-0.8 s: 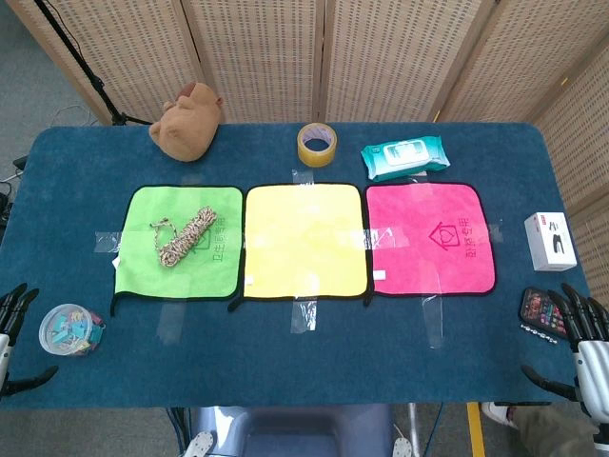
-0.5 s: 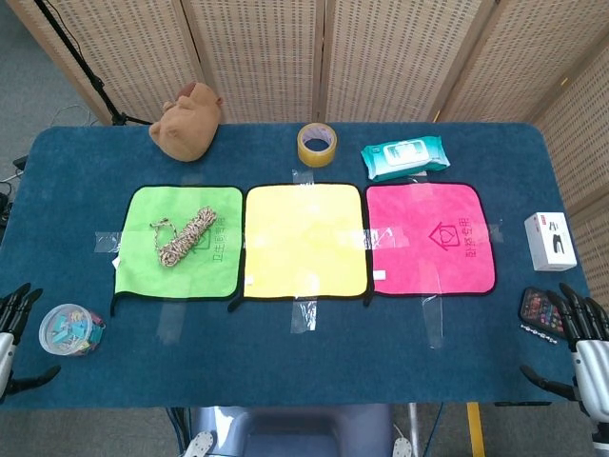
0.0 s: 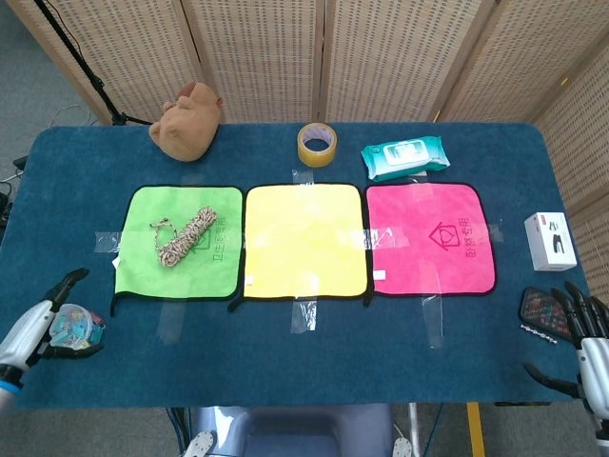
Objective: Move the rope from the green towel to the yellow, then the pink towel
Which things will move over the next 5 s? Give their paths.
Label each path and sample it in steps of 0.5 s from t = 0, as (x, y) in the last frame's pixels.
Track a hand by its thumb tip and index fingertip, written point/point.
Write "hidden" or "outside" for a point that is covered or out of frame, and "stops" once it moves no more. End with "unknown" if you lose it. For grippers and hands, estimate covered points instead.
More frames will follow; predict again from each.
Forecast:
coiled beige rope: (185, 236) (185, 236) (185, 236) (200, 240) (224, 248) (250, 255) (273, 261) (286, 264) stops
left robot hand: (103, 346)/(89, 271) (146, 280)/(133, 223) (186, 270)/(173, 223) (206, 270)/(196, 224) (230, 273)/(223, 228) (255, 275)/(250, 230) (284, 275)/(279, 229) (301, 275)/(297, 224) (266, 271)/(265, 206) (169, 292)/(168, 218) (90, 315)/(71, 238)
right robot hand: (524, 365)/(552, 289) (530, 360)/(559, 285) (535, 356)/(565, 283) (533, 356)/(563, 283) (532, 356)/(561, 284) (531, 356)/(560, 284) (534, 354)/(563, 283) (537, 354)/(567, 283) (532, 352)/(556, 281) (480, 327)/(461, 259) (407, 317)/(360, 266)

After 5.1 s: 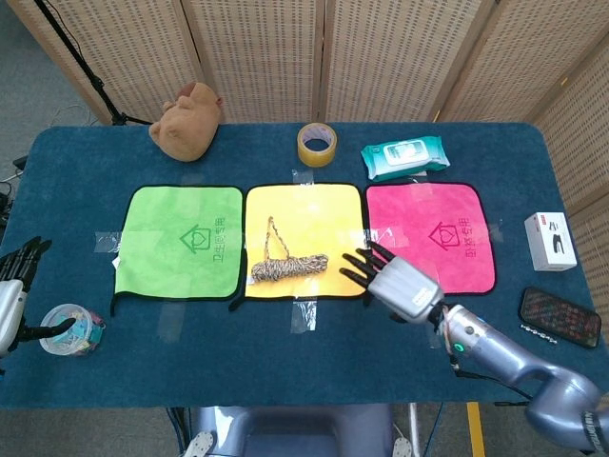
coiled beige rope: (288, 265) (288, 265) (288, 265) (291, 263) (320, 243) (338, 231) (358, 223) (386, 221) (408, 216) (413, 215) (413, 216)
left robot hand: (75, 320)/(51, 242) (67, 318)/(38, 240) (66, 312)/(35, 236) (67, 312)/(37, 236) (71, 315)/(43, 238) (74, 316)/(48, 240) (74, 316)/(49, 239) (75, 317)/(50, 241) (77, 318)/(52, 242) (79, 319)/(54, 243) (77, 324)/(54, 247)
right robot hand: (391, 316)/(340, 269) (297, 303)/(265, 281) (270, 298)/(238, 283) (275, 291)/(254, 275) (301, 273)/(288, 264) (322, 263)/(307, 253) (341, 254)/(327, 242) (364, 246)/(353, 234) (387, 241)/(375, 227) (395, 240)/(379, 224) (418, 249)/(390, 207)

